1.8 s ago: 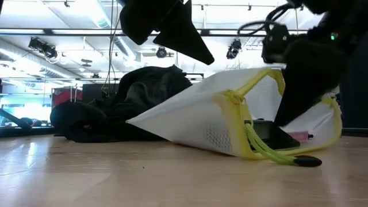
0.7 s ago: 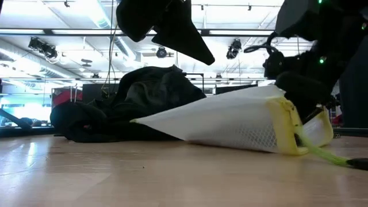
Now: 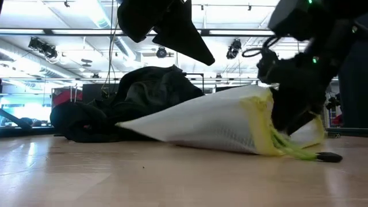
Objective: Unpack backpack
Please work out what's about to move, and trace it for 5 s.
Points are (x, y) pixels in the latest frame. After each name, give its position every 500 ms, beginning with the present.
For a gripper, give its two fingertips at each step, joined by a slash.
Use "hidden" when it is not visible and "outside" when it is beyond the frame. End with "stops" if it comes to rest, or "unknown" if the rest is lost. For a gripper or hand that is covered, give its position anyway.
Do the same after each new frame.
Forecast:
white mesh pouch with yellow zipper: (233, 122) (235, 125) (235, 129) (232, 133) (230, 136) (230, 136) (223, 134) (221, 131) (220, 126) (217, 120) (214, 114)
black pen: hidden hidden hidden hidden hidden hidden (254, 135) (254, 135) (252, 135) (248, 133) (244, 131)
black angled plastic device with pale base: (250, 139) (250, 141) (249, 143) (246, 143) (244, 143) (244, 143) (240, 140) (233, 139) (227, 138) (221, 138) (216, 137)
left gripper: (210, 64)/(214, 60) (209, 65)/(213, 61) (208, 65)/(213, 61) (209, 65)/(213, 61) (210, 64)/(214, 60) (209, 67)/(213, 63) (195, 66)/(197, 62) (188, 54)/(176, 74) (192, 57)/(172, 86) (201, 72)/(180, 96) (210, 86)/(187, 106)
right gripper: (277, 130)/(285, 133) (300, 114)/(306, 114) (313, 104)/(319, 102) outside outside (339, 131)/(345, 128) (308, 136)/(315, 132) (275, 125)/(282, 121) (252, 110)/(257, 107) (233, 96)/(238, 93) (214, 82)/(219, 79)

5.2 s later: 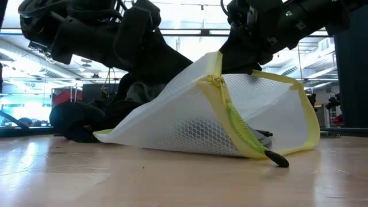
white mesh pouch with yellow zipper: (214, 114) (214, 116) (214, 116) (214, 117) (212, 118) (205, 119) (199, 119) (200, 120) (201, 120) (200, 120) (197, 121)
left gripper: (212, 87)/(193, 103) (227, 75)/(223, 78) (228, 75)/(228, 74) (222, 85)/(223, 83) (218, 93)/(219, 91) (219, 93)/(220, 91) (217, 96)/(218, 94) (215, 96)/(216, 94) stops
right gripper: (214, 82)/(219, 79) (212, 76)/(217, 74) (212, 75)/(217, 72) (231, 91)/(237, 90) (247, 107)/(254, 107) (251, 121)/(258, 119) (238, 129)/(247, 127) (243, 123)/(251, 121) (277, 101)/(283, 99) (288, 98)/(294, 95) (274, 113)/(280, 111)

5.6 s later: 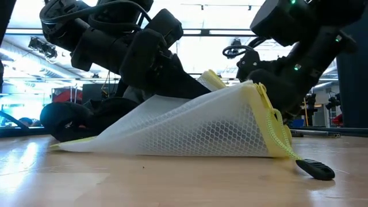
white mesh pouch with yellow zipper: (194, 122) (196, 122) (197, 122) (202, 120) (210, 117) (217, 116) (225, 120) (217, 121) (215, 144) (213, 145) (208, 144)
black pen: hidden (282, 101) (329, 114) (345, 124) (350, 134) (353, 140) hidden (353, 140) stops
black angled plastic device with pale base: (212, 139) (211, 139) (210, 139) (217, 140) (224, 142) (237, 143) (258, 145) (269, 142) (276, 147) (273, 147) (265, 147)
left gripper: (213, 98)/(214, 96) (210, 100)/(211, 97) (209, 100)/(211, 97) (217, 92)/(219, 89) (227, 82)/(228, 79) (233, 73)/(234, 70) (233, 67)/(235, 62) (230, 69)/(232, 64) (230, 74)/(233, 68) (229, 75)/(228, 66) (231, 65)/(210, 40)
right gripper: (258, 131)/(263, 129) (285, 110)/(290, 105) (349, 113)/(354, 108) (339, 109)/(345, 105) (309, 103)/(316, 100) (287, 98)/(296, 96) (277, 95)/(289, 95) (306, 59)/(289, 91) (333, 105)/(318, 88) (326, 127)/(319, 97) (308, 130)/(303, 108)

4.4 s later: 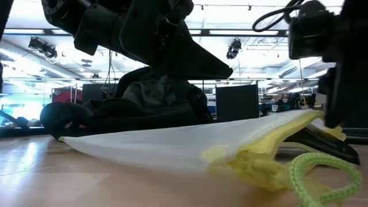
white mesh pouch with yellow zipper: (214, 145) (209, 144) (205, 143) (201, 143) (199, 143) (198, 143) (172, 143) (158, 141) stops
black angled plastic device with pale base: (275, 147) (267, 147) (258, 146) (247, 146) (249, 147) (254, 147) (247, 147) (233, 148) (227, 148) stops
left gripper: (229, 76)/(232, 71) (230, 67)/(213, 45) (227, 82)/(209, 57) (217, 132)/(225, 124) (218, 130)/(225, 122) (218, 130)/(225, 122) (206, 132)/(217, 122) (192, 130)/(212, 119) (186, 113)/(201, 103) (183, 102)/(193, 94) (180, 102)/(188, 95)
right gripper: (330, 126)/(322, 95) (312, 130)/(306, 106) (294, 132)/(292, 118) (276, 132)/(282, 131) (277, 130)/(283, 130) (279, 127)/(285, 129) (273, 118)/(278, 132) (264, 101)/(268, 133) (279, 55)/(271, 112) (294, 56)/(277, 88) (301, 103)/(279, 71)

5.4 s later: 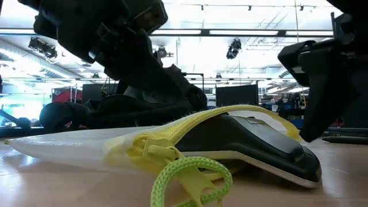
white mesh pouch with yellow zipper: (158, 141) (158, 141) (158, 141) (158, 141) (158, 141) (155, 140) (159, 139) (159, 143) (159, 144) (165, 143) (170, 142)
black angled plastic device with pale base: (227, 148) (227, 148) (227, 148) (227, 148) (227, 148) (214, 145) (225, 145) (229, 145) (230, 145) (216, 146) (207, 147)
left gripper: (177, 101)/(184, 97) (177, 102)/(183, 97) (177, 102)/(182, 98) (175, 103)/(179, 99) (173, 105)/(177, 100) (171, 106)/(175, 102) (172, 105)/(176, 100) (172, 105)/(176, 100) (160, 129)/(168, 122) (164, 133)/(173, 126) (170, 132)/(179, 125)
right gripper: (306, 140)/(281, 58) (290, 78)/(259, 72) (274, 17)/(238, 87) (261, 1)/(239, 74) (268, 67)/(255, 80) (267, 132)/(261, 120) (266, 121)/(269, 104) (315, 121)/(308, 79) (307, 109)/(313, 140) (274, 86)/(288, 147) (251, 67)/(264, 137)

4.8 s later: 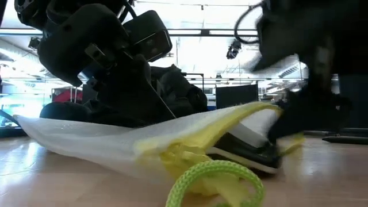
white mesh pouch with yellow zipper: (170, 142) (170, 142) (173, 136) (171, 141) (170, 139) (169, 135) (174, 135) (167, 135) (167, 137) (175, 134) (187, 126)
black angled plastic device with pale base: (206, 147) (208, 147) (210, 144) (211, 146) (211, 148) (204, 152) (185, 152) (178, 153) (184, 151) (225, 133) (227, 115)
left gripper: (170, 132)/(179, 125) (170, 132)/(179, 125) (168, 131)/(178, 124) (169, 132)/(178, 124) (167, 131)/(176, 124) (163, 129)/(173, 122) (166, 121)/(176, 114) (158, 97)/(163, 92) (61, 133)/(87, 123) (102, 159)/(128, 144) (122, 154)/(140, 137)
right gripper: (253, 70)/(270, 140) (249, 63)/(254, 134) (256, 71)/(260, 113) (280, 138)/(282, 115) (260, 135)/(265, 122) (239, 96)/(245, 119) (223, 66)/(224, 118) (224, 85)/(227, 122) (236, 115)/(231, 137) (223, 113)/(230, 124) (209, 78)/(227, 106)

